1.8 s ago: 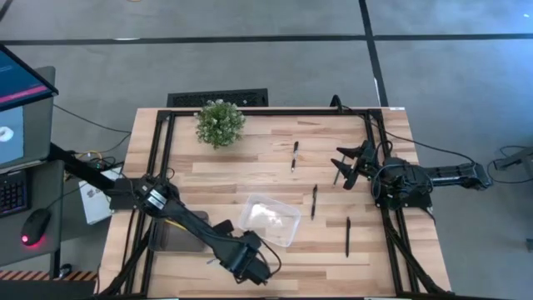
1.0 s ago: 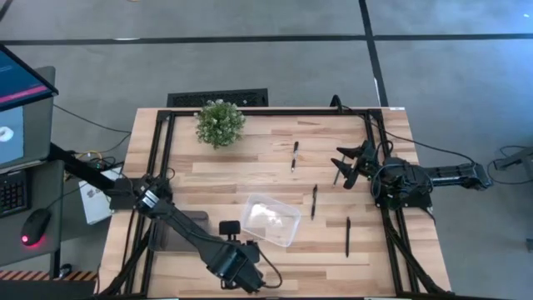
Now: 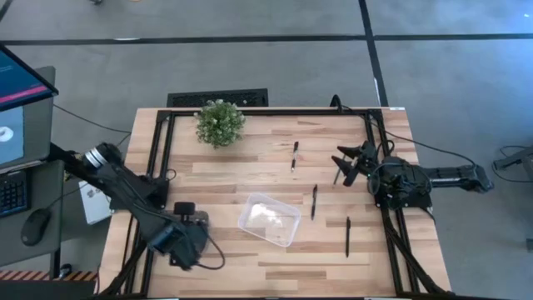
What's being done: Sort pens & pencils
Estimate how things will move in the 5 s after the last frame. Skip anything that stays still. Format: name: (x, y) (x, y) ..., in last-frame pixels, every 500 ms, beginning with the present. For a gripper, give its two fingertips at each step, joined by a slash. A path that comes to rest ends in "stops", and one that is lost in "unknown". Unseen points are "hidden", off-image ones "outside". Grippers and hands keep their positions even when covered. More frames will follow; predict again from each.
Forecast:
robot's left gripper: (191, 234)/(191, 234) (169, 225)/(169, 225) (177, 227)/(177, 228) (187, 228)/(187, 228) (191, 227)/(191, 227) (196, 227)/(196, 227) (192, 232)/(191, 233) (196, 228)/(195, 230) (217, 223)/(217, 226) (231, 193)/(232, 195) (233, 182)/(234, 184)
robot's right gripper: (331, 156)/(337, 147) (333, 150)/(339, 143) (333, 150)/(340, 143) (333, 150)/(340, 143) (333, 150)/(340, 143) (333, 150)/(339, 143) (333, 150)/(339, 143) (333, 150)/(339, 143) (331, 154)/(337, 146) (332, 165)/(334, 155) (342, 177)/(346, 171)

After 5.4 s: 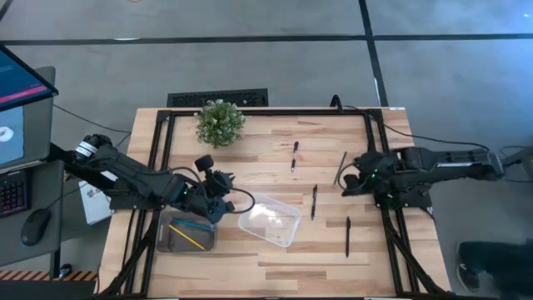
black pen: (347, 237) (347, 237) (347, 237) (347, 237) (347, 237) (347, 237) (347, 237) (347, 237) (349, 237) (351, 238) (341, 228)
robot's right gripper: (342, 197)/(351, 196) (350, 217)/(363, 219) (347, 219)/(360, 221) (340, 226)/(354, 226) (341, 225)/(355, 226) (345, 226)/(356, 226) (347, 225)/(354, 225) (346, 224)/(353, 225) (346, 224)/(350, 224) (346, 224)/(350, 224) (335, 219)/(338, 218)

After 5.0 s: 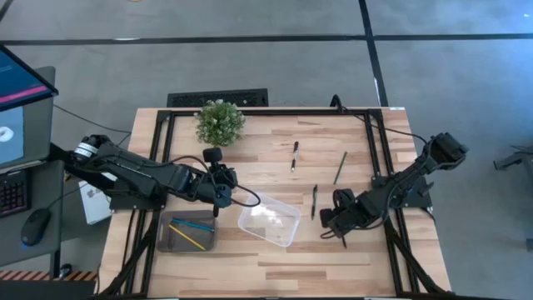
black pen: (341, 228) (316, 216) (289, 200) (278, 211) (277, 217) (276, 218) (279, 212) (279, 212) (279, 212) (276, 209) (276, 207)
robot's left gripper: (234, 169)/(234, 171) (231, 168)/(232, 170) (225, 167)/(225, 169) (223, 167)/(223, 169) (223, 167)/(224, 169) (223, 167)/(224, 169) (223, 167)/(224, 169) (223, 167)/(223, 169) (223, 167)/(223, 169) (221, 173)/(221, 175) (222, 173)/(222, 175)
robot's right gripper: (335, 219)/(338, 218) (309, 207)/(312, 205) (276, 190)/(278, 187) (267, 209)/(268, 206) (267, 214)/(268, 211) (267, 215)/(269, 211) (263, 212)/(267, 204) (296, 191)/(304, 186) (311, 198)/(321, 195) (313, 194)/(319, 193) (314, 193)/(320, 191)

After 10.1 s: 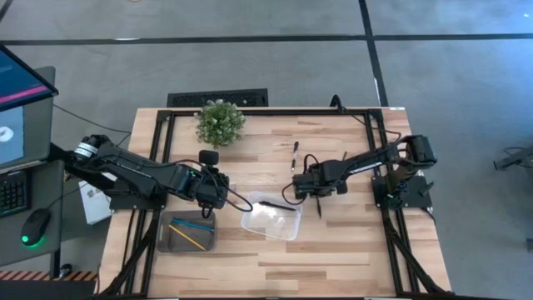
black pen: (318, 201) (304, 190) (281, 187) (273, 201) (275, 213) (276, 218) (276, 218) (278, 214) stops
robot's left gripper: (221, 173)/(220, 175) (220, 173)/(220, 175) (210, 171)/(210, 173) (208, 173)/(208, 175) (208, 173)/(208, 175) (208, 173)/(208, 175) (208, 173)/(208, 175) (208, 173)/(208, 175) (204, 171)/(204, 173) (204, 171)/(204, 173) (198, 166)/(198, 169)
robot's right gripper: (314, 193)/(317, 192) (306, 179)/(309, 178) (267, 181)/(270, 178) (267, 197)/(269, 194) (266, 213)/(268, 209) (267, 216)/(269, 213) (264, 218)/(267, 213) (254, 217)/(258, 208) (279, 172)/(288, 166) (294, 142)/(304, 140) (286, 148)/(296, 145)

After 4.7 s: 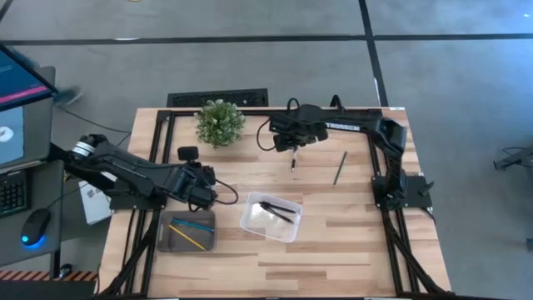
robot's left gripper: (201, 167)/(202, 169) (193, 164)/(194, 166) (189, 164)/(189, 166) (189, 164)/(189, 166) (189, 164)/(189, 166) (188, 167)/(188, 169) stops
robot's right gripper: (294, 144)/(304, 142) (288, 152)/(297, 149) (290, 158)/(299, 157) (290, 161)/(299, 160) (289, 163)/(298, 162) (288, 171)/(297, 169) (289, 168)/(298, 167) (289, 167)/(296, 167) (290, 167)/(294, 167) stops

